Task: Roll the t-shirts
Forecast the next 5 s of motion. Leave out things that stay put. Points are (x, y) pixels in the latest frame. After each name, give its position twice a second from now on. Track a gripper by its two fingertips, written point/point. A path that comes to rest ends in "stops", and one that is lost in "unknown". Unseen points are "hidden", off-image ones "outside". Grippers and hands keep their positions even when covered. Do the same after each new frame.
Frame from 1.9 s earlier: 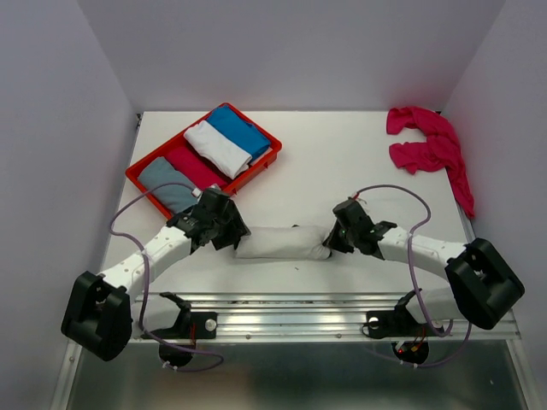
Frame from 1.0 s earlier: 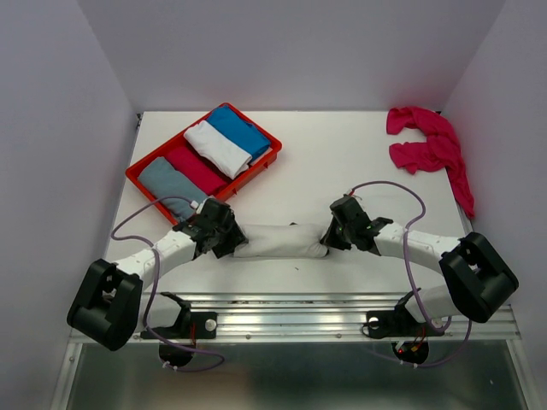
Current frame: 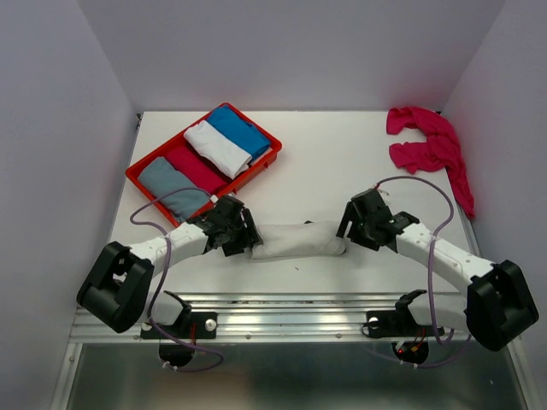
rolled off-white t-shirt: (298, 240) (303, 239) (302, 237) (295, 232) (285, 219) (255, 197) (221, 174) (203, 163) (197, 163) (192, 165) (191, 165)
robot's left gripper: (244, 249)/(261, 241) (260, 244)/(267, 241) (266, 238)/(266, 238) (256, 227)/(256, 227) (249, 206)/(249, 206) (221, 179)/(221, 179) (188, 150)/(188, 150) (173, 133)/(173, 133) (175, 141)/(175, 141) stops
robot's right gripper: (339, 233)/(360, 241) (341, 235)/(364, 245) (338, 238)/(351, 246) (332, 237)/(332, 237) (322, 230)/(322, 230) (292, 214)/(292, 214) (255, 194)/(255, 194) (228, 183)/(228, 183) (220, 185)/(220, 185) (214, 186)/(214, 186) (211, 190)/(211, 190)

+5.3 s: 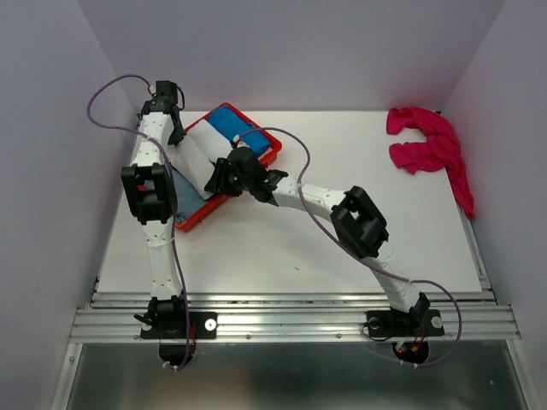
robot's left gripper: (171, 144)/(175, 143) (158, 126)/(168, 123) (181, 113)/(181, 113) (199, 157)/(199, 157) (198, 151)/(198, 151) (191, 137)/(191, 137) (188, 161)/(188, 161) (188, 152)/(188, 152) (208, 179)/(208, 179) (188, 146)/(188, 146) (167, 139)/(167, 139)
robot's right gripper: (205, 190)/(215, 192) (217, 192)/(231, 193) (238, 180)/(251, 183) (241, 182)/(254, 185) stops

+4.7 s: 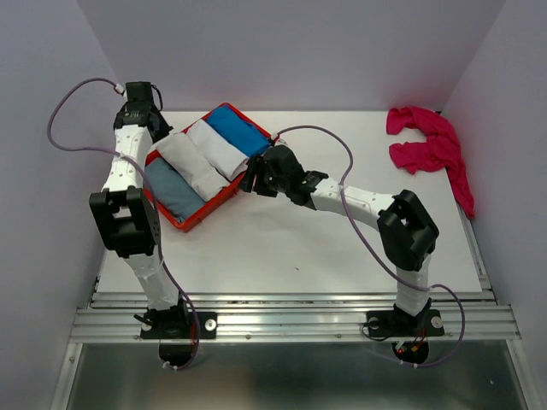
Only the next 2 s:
robot's left gripper: (165, 136)/(165, 136) (170, 146)/(170, 146) (172, 151)/(172, 151) (165, 133)/(165, 133) (173, 120)/(174, 120)
robot's right gripper: (239, 184)/(253, 187) (239, 184)/(253, 187) (238, 184)/(252, 187) (238, 184)/(253, 187) (248, 178)/(272, 181)

